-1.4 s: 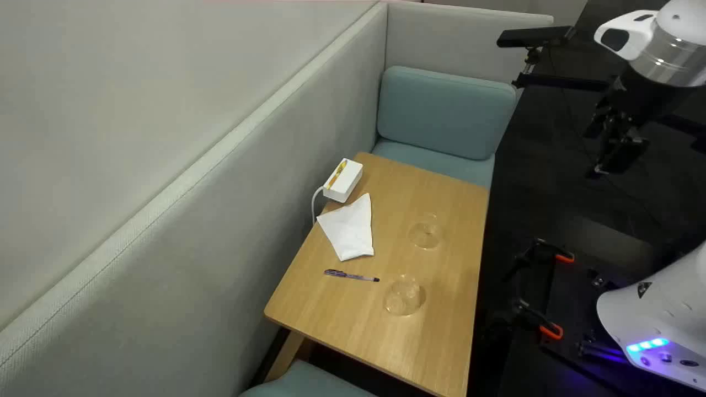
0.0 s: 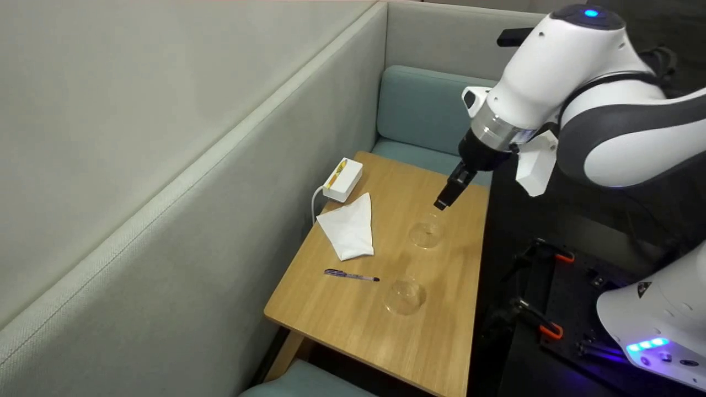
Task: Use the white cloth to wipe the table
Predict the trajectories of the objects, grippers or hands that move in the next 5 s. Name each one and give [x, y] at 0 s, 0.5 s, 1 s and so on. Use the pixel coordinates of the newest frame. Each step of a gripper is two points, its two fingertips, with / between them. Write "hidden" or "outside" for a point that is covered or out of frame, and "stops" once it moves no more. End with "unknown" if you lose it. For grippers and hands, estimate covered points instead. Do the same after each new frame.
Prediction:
white cloth: [349, 228] [349, 228] [349, 228] [349, 228] [349, 228] [343, 229] [349, 222] [365, 209] [391, 188] [398, 196] [397, 211]
gripper: [457, 181]/[441, 206] [448, 182]/[429, 205] [412, 192]/[385, 207] [381, 215]/[354, 226] [367, 225]/[339, 234] [356, 229]/[338, 234] [352, 224]/[351, 224] [373, 208]/[373, 208] [397, 189]/[397, 189] [414, 184]/[414, 184] [400, 218]/[399, 218]

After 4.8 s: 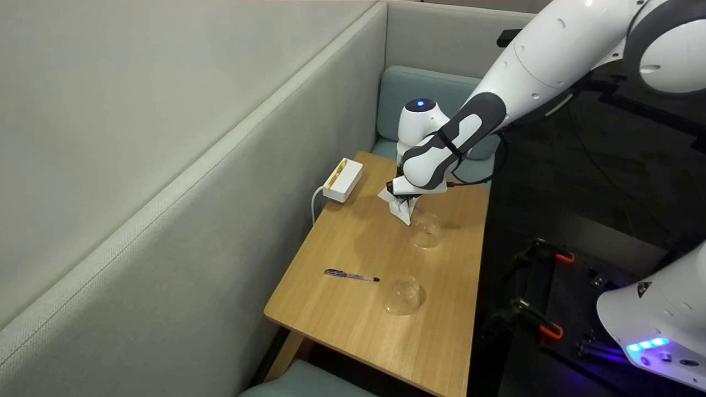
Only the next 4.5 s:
white cloth: [399, 203] [394, 221] [411, 197] [413, 189] [388, 199] [353, 207] [342, 231] [348, 253] stops
gripper: [406, 204]/[406, 204] [401, 222]/[401, 222] [418, 197]/[417, 197] [427, 186]/[426, 186] [396, 211]/[396, 211] [358, 202]/[357, 202] [345, 238]/[344, 238] [362, 255]/[362, 255] [363, 244]/[360, 254] [371, 196]/[361, 220]

